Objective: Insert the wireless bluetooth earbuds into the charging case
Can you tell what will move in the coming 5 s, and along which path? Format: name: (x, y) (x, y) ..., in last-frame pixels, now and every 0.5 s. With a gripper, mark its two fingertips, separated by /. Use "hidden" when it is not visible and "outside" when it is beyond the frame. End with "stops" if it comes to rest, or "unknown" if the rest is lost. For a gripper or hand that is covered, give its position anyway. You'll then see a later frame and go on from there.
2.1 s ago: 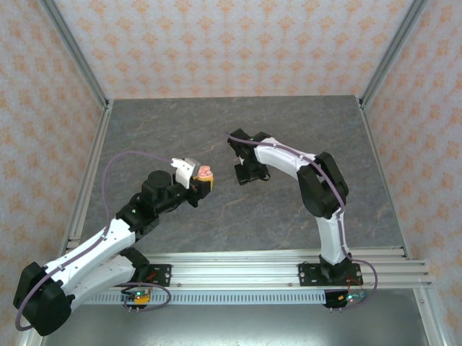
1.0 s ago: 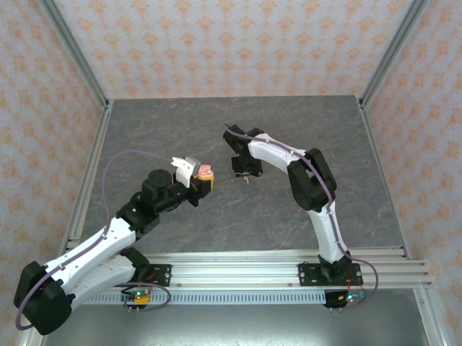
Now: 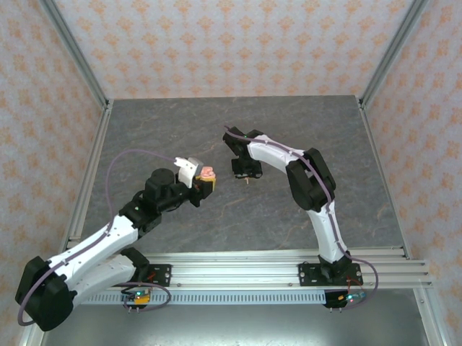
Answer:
pink charging case: (207, 173) (220, 175) (226, 169) (232, 168) (234, 165) (235, 161) (235, 159) hidden hidden hidden hidden
robot's left gripper: (210, 177)/(214, 180) (224, 181)/(227, 183) (231, 175)/(234, 177) (237, 174)/(240, 177) (241, 169)/(244, 172) (242, 164)/(245, 166) (242, 163)/(246, 165) (242, 162)/(245, 164) (242, 164)/(245, 166) stops
robot's right gripper: (244, 177)/(248, 177) (249, 173)/(253, 173) (248, 157)/(251, 158) (238, 151)/(242, 151) (235, 151)/(238, 150) (234, 151)/(238, 150) (233, 152)/(237, 152) (235, 152)/(239, 151) (235, 154)/(239, 153) (235, 157)/(239, 156) (234, 159)/(239, 158)

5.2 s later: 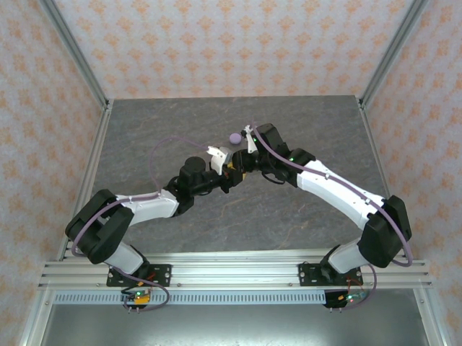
pink charging case: hidden hidden (238, 166) (237, 168) (232, 174) (229, 177) stops
robot's left gripper: (242, 167)/(246, 169) (242, 168)/(246, 171) (244, 169)/(247, 172) (244, 168)/(247, 172) (233, 178)/(237, 182) (231, 181)/(234, 185) stops
robot's right gripper: (234, 159)/(240, 158) (236, 161)/(240, 160) (239, 157)/(243, 157) (243, 157)/(247, 156) (260, 162)/(264, 161) (265, 180)/(268, 179) (262, 186)/(267, 185) (256, 184)/(269, 182) (260, 182)/(273, 184) (258, 185)/(267, 186) (251, 187)/(259, 186)

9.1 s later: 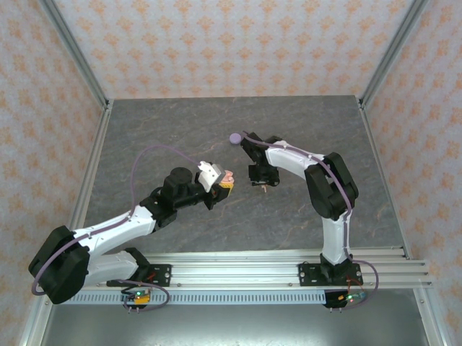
pink charging case: (227, 177) (228, 178) (229, 178) (231, 177) (234, 175) (236, 170) (237, 167) (238, 167) (238, 167) (238, 167) hidden
robot's left gripper: (229, 181)/(232, 185) (229, 181)/(232, 185) (230, 181)/(233, 185) (234, 181)/(237, 185) (237, 179)/(240, 183) (240, 176)/(243, 179) (244, 170)/(247, 174) stops
robot's right gripper: (259, 184)/(266, 184) (260, 185)/(265, 185) (262, 184)/(266, 184) (261, 163)/(264, 162) (253, 155)/(257, 154) (241, 160)/(244, 159) (239, 160)/(243, 159) (239, 160)/(243, 159) (239, 161)/(242, 160) stops

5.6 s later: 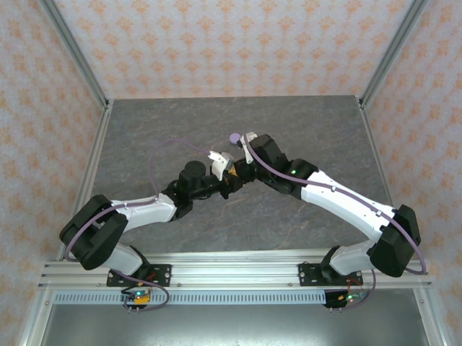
pink charging case: hidden hidden hidden hidden hidden hidden hidden hidden (243, 182) (242, 180) (239, 167)
robot's left gripper: (243, 172)/(246, 175) (243, 171)/(247, 174) (243, 172)/(246, 175) (242, 172)/(246, 175) (241, 173)/(245, 176) (242, 171)/(245, 174) (242, 170)/(245, 174) (245, 178)/(247, 183) (245, 184)/(247, 189) (244, 183)/(246, 187) (242, 173)/(245, 176)
robot's right gripper: (237, 165)/(241, 163) (238, 165)/(241, 164) (236, 167)/(243, 164) (235, 167)/(246, 163) (234, 167)/(245, 164) (232, 165)/(243, 163) (232, 163)/(243, 162) (239, 161)/(250, 160) (236, 168)/(242, 167) (239, 170)/(244, 169) (249, 163)/(258, 163)

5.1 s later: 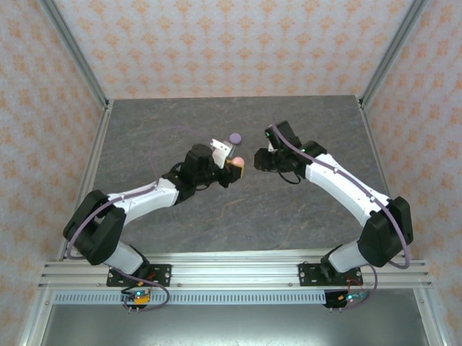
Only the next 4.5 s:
robot's left gripper: (239, 166)/(243, 169) (234, 164)/(238, 164) (237, 165)/(241, 164) (234, 167)/(243, 166) (217, 165)/(232, 165) (175, 147)/(194, 149) (134, 158)/(158, 157) (137, 162)/(162, 160) (143, 162)/(168, 161) (141, 161)/(166, 160)
robot's right gripper: (258, 162)/(266, 162) (274, 166)/(282, 168) (274, 168)/(283, 169) (273, 169)/(282, 171) (283, 165)/(293, 167) (318, 158)/(329, 160) (335, 158)/(350, 164) (326, 159)/(343, 166) (316, 159)/(339, 167) (316, 157)/(339, 165)

